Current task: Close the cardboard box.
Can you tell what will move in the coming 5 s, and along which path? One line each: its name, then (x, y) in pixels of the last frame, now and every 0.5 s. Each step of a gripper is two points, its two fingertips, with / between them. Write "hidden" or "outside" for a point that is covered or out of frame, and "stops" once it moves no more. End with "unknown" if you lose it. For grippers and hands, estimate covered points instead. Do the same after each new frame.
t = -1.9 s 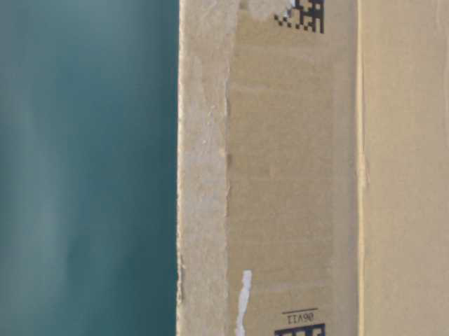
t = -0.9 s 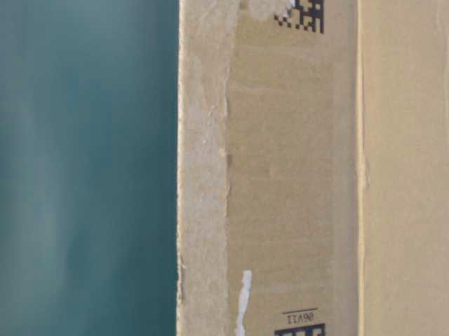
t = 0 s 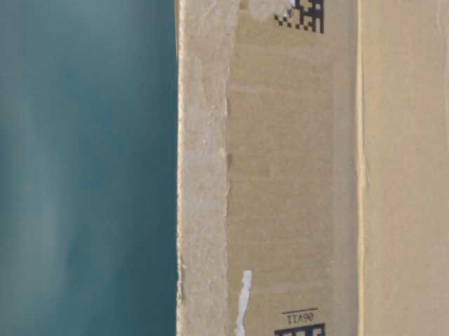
left gripper: outside outside outside (275, 287)/(275, 291) (280, 263)/(280, 267) (286, 233)/(286, 237) (290, 223)/(290, 227) (292, 227)/(292, 231) stops
right gripper: outside outside outside (282, 87)/(285, 83) (284, 90)/(287, 86) (287, 93)/(289, 89) (256, 91)/(259, 87) (203, 86)/(206, 81) outside outside (238, 2)/(246, 1)

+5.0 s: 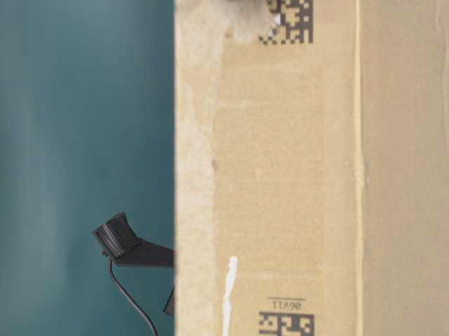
cardboard box: (312, 168) (324, 169) (335, 171) (340, 171) (340, 171) (340, 171) (335, 171) (330, 171) (338, 171) (365, 168) (365, 168)
left gripper: (292, 228)/(292, 232) (272, 196)/(273, 200) (252, 165)/(255, 169) (240, 161)/(243, 164) (234, 175)/(237, 179) (228, 189)/(230, 193) (211, 189)/(213, 193) (208, 212)/(210, 216) (232, 244)/(234, 248) (283, 266)/(286, 272) (286, 265)/(289, 271)
right gripper: (237, 1)/(246, 0) (267, 25)/(277, 22) (298, 49)/(308, 45) (310, 59)/(321, 54) (310, 60)/(321, 55) (309, 60)/(321, 55) (308, 61)/(319, 56) (306, 64)/(317, 59) (304, 65)/(316, 60) (304, 65)/(315, 61) (300, 68)/(311, 63)

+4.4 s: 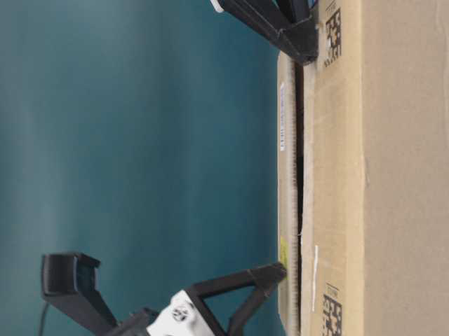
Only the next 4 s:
left gripper: (283, 266)/(286, 272) (285, 266)/(288, 271) (288, 265)/(291, 271) (291, 265)/(294, 271) (296, 288)/(300, 293) (303, 300)/(308, 304) stops
right gripper: (304, 65)/(316, 60) (300, 68)/(311, 63) (297, 70)/(307, 65) (293, 73)/(302, 68) stops

